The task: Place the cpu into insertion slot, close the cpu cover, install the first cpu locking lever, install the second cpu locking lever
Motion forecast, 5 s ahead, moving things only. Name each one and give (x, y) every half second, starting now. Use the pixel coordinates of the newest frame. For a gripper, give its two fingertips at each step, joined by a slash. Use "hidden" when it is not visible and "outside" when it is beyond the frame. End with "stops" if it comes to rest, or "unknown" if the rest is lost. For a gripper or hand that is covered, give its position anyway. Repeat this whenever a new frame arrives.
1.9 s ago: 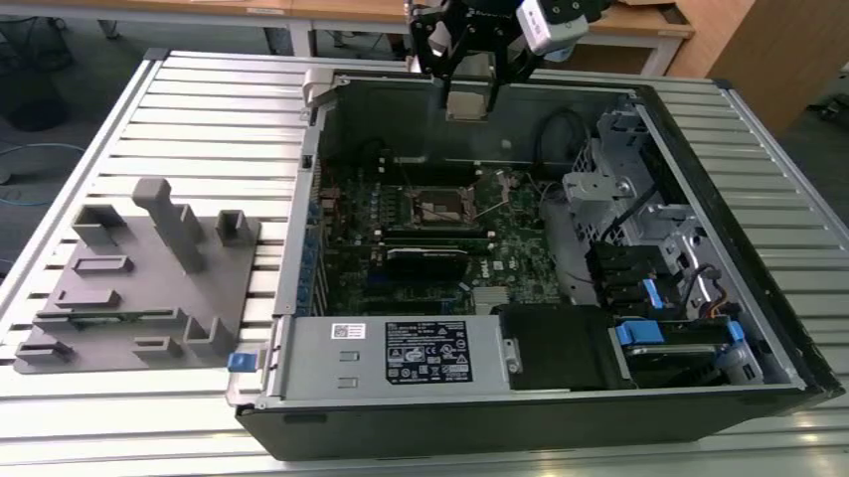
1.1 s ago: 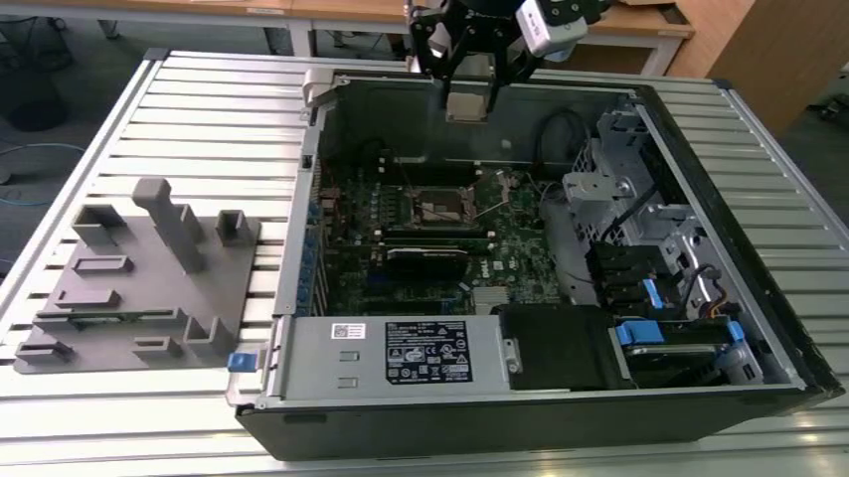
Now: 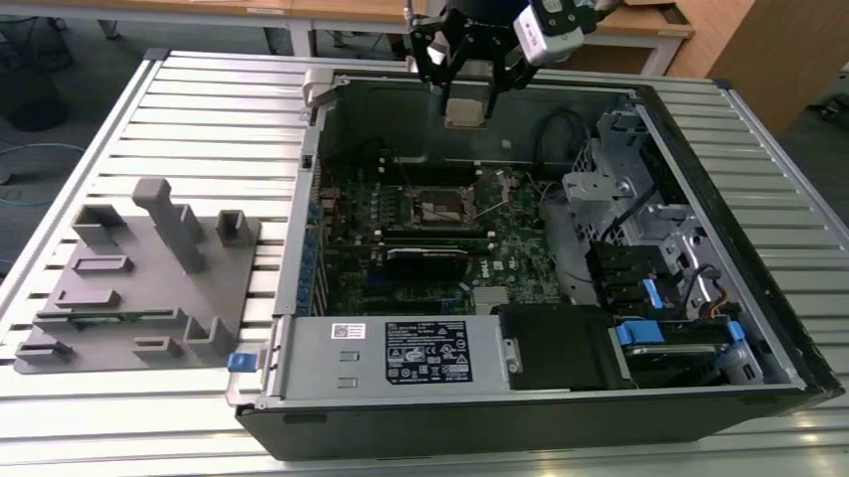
square silver cpu: (464, 114) (464, 114) (464, 115) (463, 118) (463, 120) (463, 122) (463, 124) (462, 129) stops
gripper: (482, 127)/(445, 125) (482, 127)/(445, 126) (482, 130)/(445, 129) (481, 133)/(444, 131) (481, 135)/(444, 133) (481, 135)/(444, 134) (480, 136)/(444, 135) (479, 141)/(443, 140) stops

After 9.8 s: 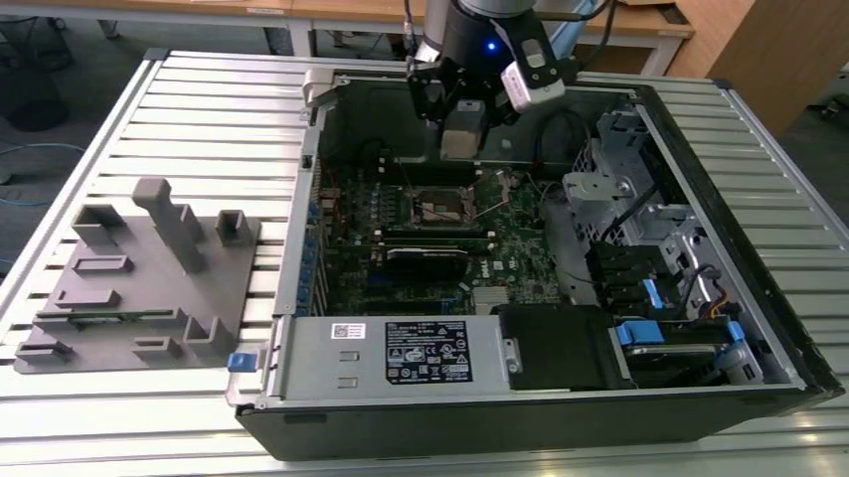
square silver cpu: (459, 144) (458, 149) (457, 153) (456, 155) (456, 158) (455, 161) (455, 164) stops
gripper: (476, 156)/(441, 155) (476, 160)/(441, 159) (475, 165)/(440, 164) (474, 166)/(440, 165) (474, 171)/(440, 169) (473, 173)/(439, 172) stops

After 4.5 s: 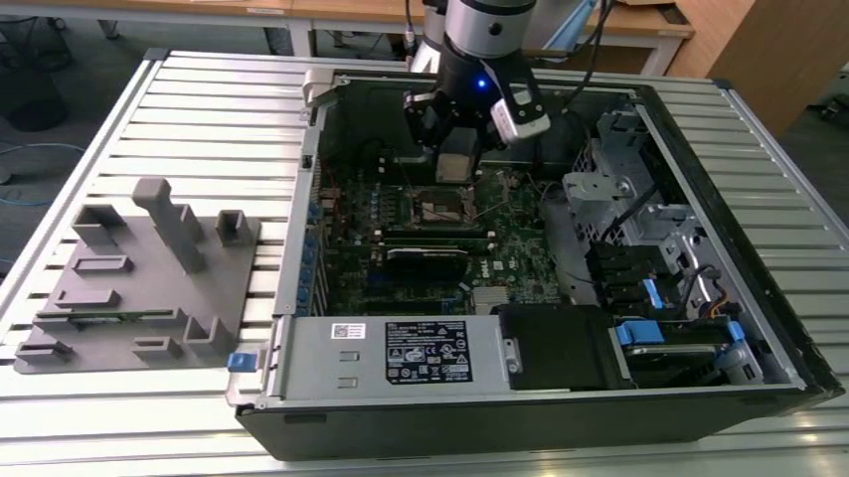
gripper: (471, 178)/(438, 177) (471, 178)/(437, 177) (470, 180)/(437, 179) (469, 182)/(436, 181) (467, 183)/(434, 183) (465, 187)/(433, 187) (465, 189)/(432, 189) (465, 190)/(432, 189) (466, 192)/(433, 189) stops

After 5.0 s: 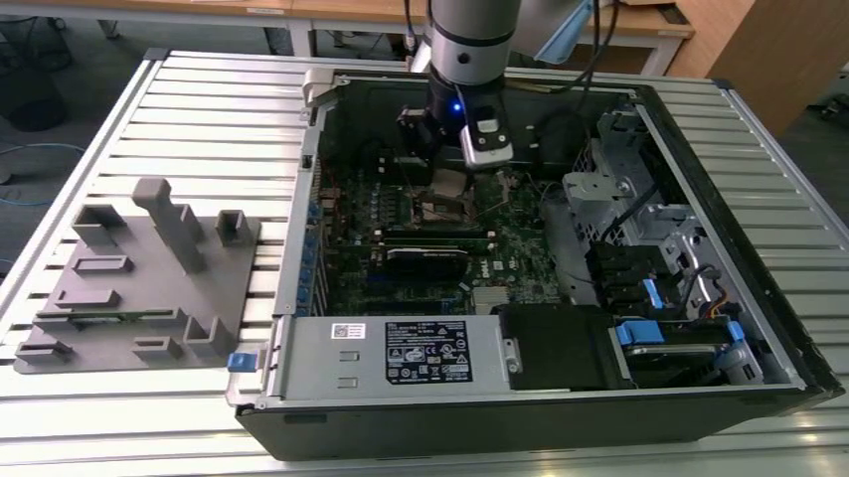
gripper: (467, 196)/(436, 189) (468, 199)/(437, 190) (468, 201)/(438, 190) (468, 203)/(440, 190) (468, 205)/(441, 190) (468, 207)/(443, 191) (468, 209)/(444, 191) stops

